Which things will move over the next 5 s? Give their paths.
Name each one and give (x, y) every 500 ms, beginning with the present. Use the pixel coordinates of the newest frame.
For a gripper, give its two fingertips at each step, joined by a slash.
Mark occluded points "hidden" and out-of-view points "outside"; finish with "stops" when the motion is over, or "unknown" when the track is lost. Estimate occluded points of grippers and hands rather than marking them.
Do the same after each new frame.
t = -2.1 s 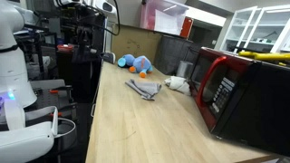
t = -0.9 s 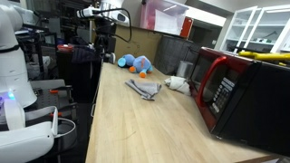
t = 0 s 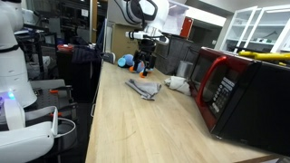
gray cloth: (145, 89) (145, 89) (145, 89) (145, 89) (145, 89) (145, 89) (145, 89) (145, 88) (145, 84) (143, 80) (142, 77)
gripper: (144, 76)/(135, 71) (152, 78)/(142, 73) (151, 79)/(141, 73) (156, 83)/(147, 75) (160, 92)/(151, 83) (157, 92)/(152, 87) (155, 89)/(155, 89) (154, 82)/(154, 82) (148, 68)/(148, 68) (139, 58)/(139, 58) (136, 50)/(136, 50)

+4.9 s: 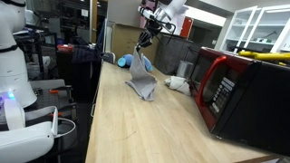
gray cloth: (142, 77) (141, 76) (143, 80) (143, 79) (144, 80) (144, 81) (144, 81) (144, 81) (144, 82) (145, 84) (146, 86)
gripper: (136, 51)/(136, 51) (140, 51)/(140, 51) (147, 59)/(147, 59) (149, 59)/(149, 59) (153, 58)/(153, 56) (159, 60)/(161, 54) (162, 79)/(160, 71) (157, 87)/(154, 78) (149, 93)/(146, 84) (145, 92)/(143, 88) (151, 92)/(151, 92)

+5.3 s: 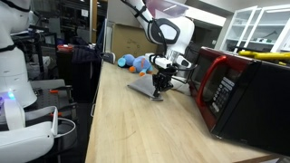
gray cloth: (146, 87) (152, 90) (156, 92) (157, 92) (157, 92) (158, 92) (159, 92) (158, 90) (156, 87) (152, 86) (145, 82)
gripper: (156, 97)/(156, 96) (163, 100)/(163, 100) (174, 104)/(173, 103) (171, 102)/(170, 101) (173, 97)/(172, 96) (182, 89)/(181, 88) (175, 84)/(174, 83) (162, 75)/(161, 74) (150, 68)/(150, 67) (138, 65)/(138, 64) (128, 54)/(127, 53)

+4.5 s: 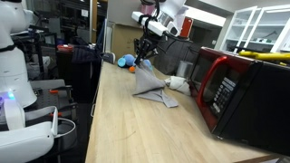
gray cloth: (151, 86) (145, 82) (143, 86) (140, 88) stops
gripper: (138, 65)/(137, 64) (128, 53)/(127, 52) (124, 47)/(120, 45) (130, 50)/(117, 41) (144, 62)/(132, 52) (148, 66)/(136, 55) (137, 61)/(125, 52) (119, 61)/(106, 55) (118, 64)/(105, 60) (118, 75)/(108, 72) (117, 81)/(114, 79)

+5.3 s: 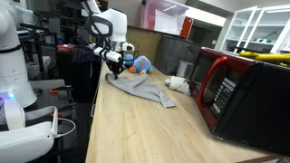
gray cloth: (140, 88) (135, 88) (130, 87) stops
gripper: (116, 79)/(116, 79) (100, 74)/(100, 74) (101, 65)/(94, 62) (109, 58)/(96, 52) (117, 60)/(105, 55) (118, 60)/(106, 55) (122, 59)/(111, 55) (127, 64)/(118, 59) (136, 73)/(129, 68) (141, 78)/(135, 73) (141, 79)/(136, 74)

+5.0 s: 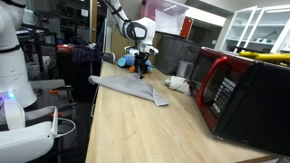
gripper: (141, 79)/(136, 74) (142, 77)/(136, 71) (142, 77)/(137, 72) (140, 81)/(135, 75) (140, 81)/(135, 75) (140, 81)/(136, 77) (138, 80)/(137, 79) (140, 77)/(140, 77) (146, 72)/(146, 72) (144, 71)/(143, 71) (139, 78)/(139, 78)

